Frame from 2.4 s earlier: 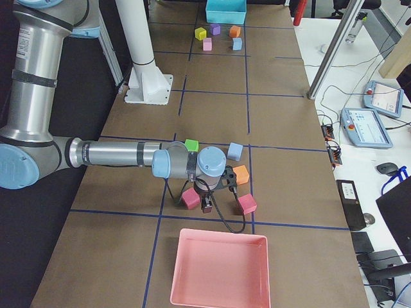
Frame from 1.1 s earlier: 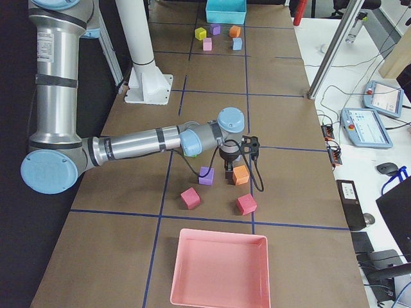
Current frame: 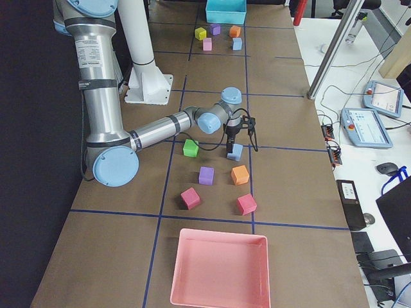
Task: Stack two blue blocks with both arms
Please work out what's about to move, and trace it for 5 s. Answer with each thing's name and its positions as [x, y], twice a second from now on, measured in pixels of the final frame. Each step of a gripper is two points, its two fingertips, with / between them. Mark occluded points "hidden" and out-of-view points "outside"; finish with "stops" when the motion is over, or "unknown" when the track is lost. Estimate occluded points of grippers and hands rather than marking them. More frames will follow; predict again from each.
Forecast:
light blue block: [235, 151] [235, 151] [235, 151] [237, 139] [240, 123] [243, 107] [239, 93] [236, 88] stops
robot's right gripper: [233, 138]/[231, 152] [231, 141]/[229, 154] [233, 143]/[231, 156] [235, 146]/[233, 158] [239, 137]/[238, 145] [242, 106]/[243, 113] [238, 88]/[238, 94] [234, 85]/[234, 91] [237, 78]/[237, 87] [245, 87]/[248, 97] [246, 125]/[254, 138]

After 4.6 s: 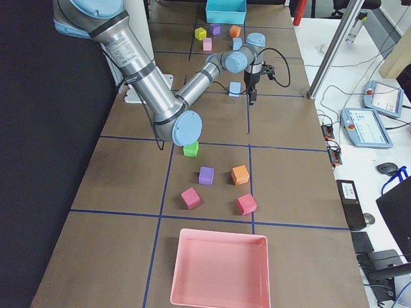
light blue block: [237, 44] [237, 44] [237, 44] [237, 44] [237, 44] [237, 44] [237, 44] [238, 47] [240, 59] [241, 71] [240, 76]
robot's left gripper: outside outside outside/[237, 3] [235, 19]/[234, 23] [234, 32]/[235, 38] [235, 38]/[236, 44] [234, 43]/[235, 49] [236, 45]/[237, 49] [243, 51]/[243, 54] [241, 70]/[240, 74] [235, 79]/[234, 84]
robot's right gripper: [248, 96]/[251, 107] [243, 136]/[253, 151] [217, 183]/[227, 203] [213, 189]/[220, 210] stops

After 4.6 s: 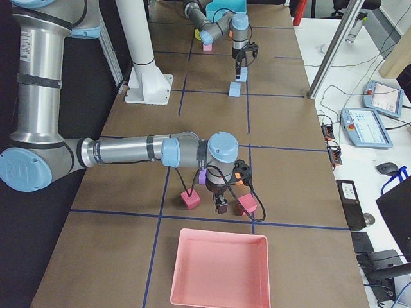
light blue block: [241, 74] [239, 77] [236, 80] stops
robot's left gripper: [239, 74]/[238, 79] [234, 80]/[233, 85] [234, 80]/[233, 85] [234, 76]/[233, 85] [237, 60]/[235, 68] [242, 28]/[237, 35] outside/[235, 4] outside outside stops

